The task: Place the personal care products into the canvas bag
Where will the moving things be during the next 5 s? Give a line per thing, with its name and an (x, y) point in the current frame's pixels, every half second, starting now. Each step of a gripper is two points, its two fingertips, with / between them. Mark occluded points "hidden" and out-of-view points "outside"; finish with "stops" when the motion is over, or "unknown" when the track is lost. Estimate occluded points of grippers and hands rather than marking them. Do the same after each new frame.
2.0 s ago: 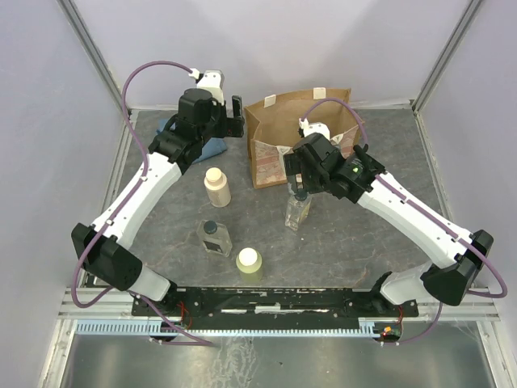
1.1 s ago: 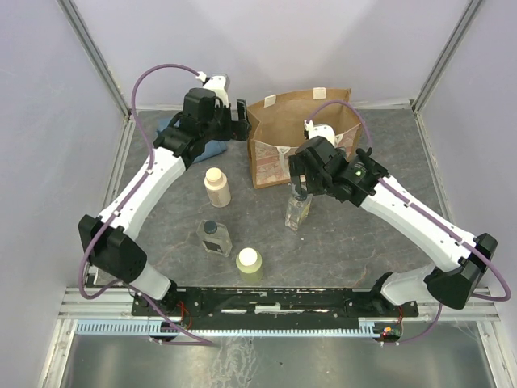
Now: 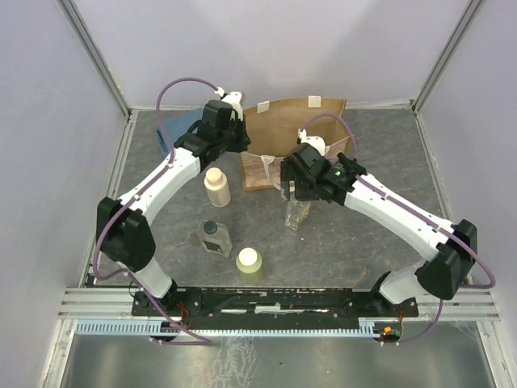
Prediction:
brown canvas bag: (295, 142) (293, 145) (292, 145) (292, 145) (291, 147) (288, 150) (286, 152) (284, 155) (285, 157) stops
clear bottle with yellow label: (298, 210) (298, 210) (298, 209) (310, 220) (300, 176) (291, 140) (294, 130) (303, 142) hidden hidden hidden
robot's left gripper: (250, 141)/(250, 141) (248, 144)/(248, 144) (248, 144)/(248, 144) (248, 144)/(248, 144) (249, 146)/(249, 146) (245, 157)/(245, 157) (244, 161)/(244, 161) stops
robot's right gripper: (286, 194)/(315, 193) (287, 200)/(312, 201) (291, 201)/(307, 201) (302, 213)/(317, 210) (296, 160)/(314, 156) (288, 125)/(303, 120) (285, 118)/(300, 113) (296, 134)/(310, 130) (307, 157)/(320, 153) (312, 154)/(325, 150) (307, 138)/(331, 135)

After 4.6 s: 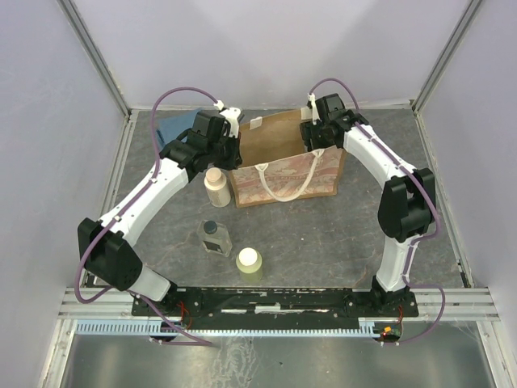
green bottle with white cap: (250, 264) (250, 264) (250, 264) (250, 264) (250, 264) (250, 264) (250, 264) (250, 264) (258, 259) (269, 234) (280, 154)
robot's right gripper: (308, 154)/(327, 150) (307, 132)/(331, 129) (265, 204)/(287, 188) (239, 251)/(255, 226) (238, 264)/(250, 236) (244, 273)/(254, 245) (244, 278)/(253, 251) (244, 278)/(252, 254) (245, 275)/(253, 253) (259, 246)/(273, 225) (279, 141)/(304, 126)

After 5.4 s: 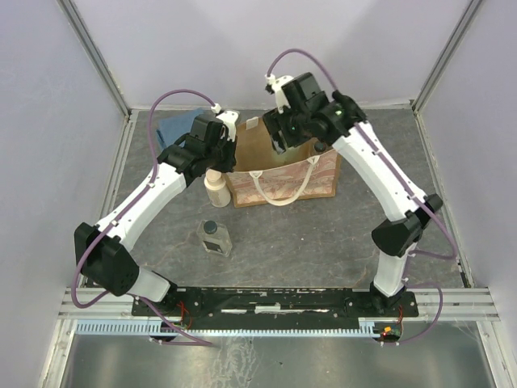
green bottle with white cap: (288, 147) (288, 151) hidden hidden (298, 168) hidden (298, 167) stops
robot's left gripper: (235, 162)/(235, 162) (235, 163)/(235, 163) (234, 163)/(234, 163) (234, 163)/(234, 163) (236, 163)/(236, 163) (234, 155)/(234, 155) (230, 152)/(230, 152) (226, 150)/(226, 150) stops
robot's right gripper: (275, 146)/(296, 134) (276, 158)/(295, 149) (286, 167)/(305, 160) (286, 169)/(306, 162) (286, 150)/(311, 142) (269, 179)/(293, 160) (237, 212)/(254, 188) (216, 241)/(226, 213) (205, 246)/(214, 219) (203, 245)/(210, 226) (206, 239)/(211, 225)

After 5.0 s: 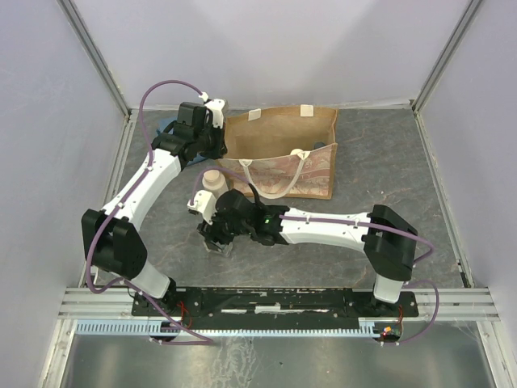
clear bottle with black label: (216, 238) (247, 234) (264, 166) (280, 138) (274, 154) hidden hidden hidden hidden (279, 167) hidden
robot's left gripper: (226, 151)/(226, 151) (226, 151)/(226, 151) (227, 153)/(227, 153) (230, 154)/(230, 154) (234, 156)/(234, 156) (235, 157)/(235, 157) (235, 157)/(235, 157) (235, 157)/(235, 157) (235, 157)/(235, 157) (235, 157)/(235, 157) (238, 149)/(238, 149)
robot's right gripper: (206, 239)/(212, 225) (233, 228)/(243, 215) (255, 147)/(271, 136) (262, 113)/(278, 106) (260, 148)/(273, 142) (271, 158)/(284, 153) (277, 157)/(291, 153) (277, 160)/(290, 156) (273, 160)/(292, 155) (274, 147)/(296, 142) (261, 161)/(284, 148)

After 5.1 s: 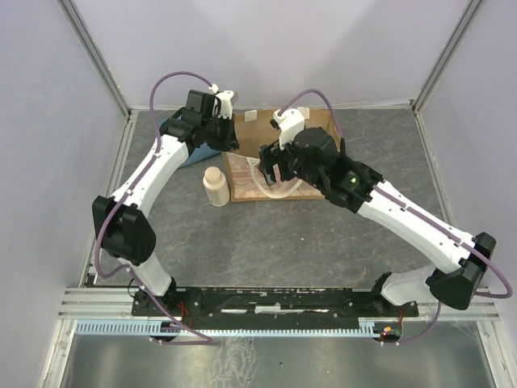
cream bottle: (217, 188) (217, 188) (217, 188) (217, 188) (217, 188) (217, 188) (223, 193) (236, 193) (255, 164) (261, 137) (253, 148)
robot's left gripper: (239, 147)/(239, 147) (236, 129)/(236, 129) (233, 127)/(233, 127) (233, 127)/(233, 127) (232, 127)/(232, 127) (232, 127)/(232, 127) (232, 127)/(232, 127) (231, 129)/(231, 129) (235, 135)/(235, 135) (238, 138)/(238, 138) (237, 139)/(237, 139)
robot's right gripper: (259, 165)/(282, 151) (226, 188)/(245, 170) (203, 192)/(220, 173) (198, 185)/(216, 166) (203, 188)/(221, 171) (204, 191)/(221, 175) (205, 190)/(220, 176) (227, 200)/(243, 186) (241, 154)/(264, 138) (252, 126)/(273, 114) (240, 141)/(259, 129)

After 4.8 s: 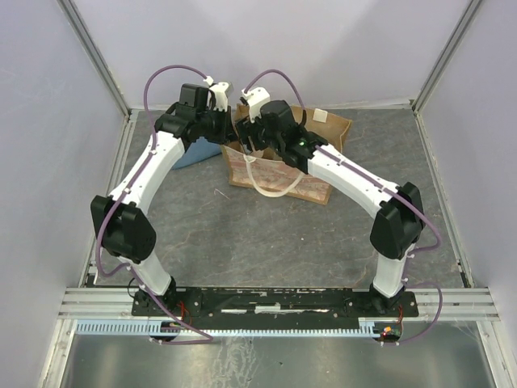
cream bottle: (253, 145) (254, 153) hidden hidden hidden hidden hidden hidden hidden hidden (267, 154)
robot's right gripper: (241, 138)/(260, 127) (242, 146)/(260, 135) (244, 148)/(261, 137) (252, 146)/(270, 136) (257, 148)/(275, 139) (257, 148)/(275, 139) (264, 150)/(282, 141) (271, 152)/(289, 144) (275, 156)/(293, 146) (278, 161)/(295, 150) (268, 160)/(281, 147)

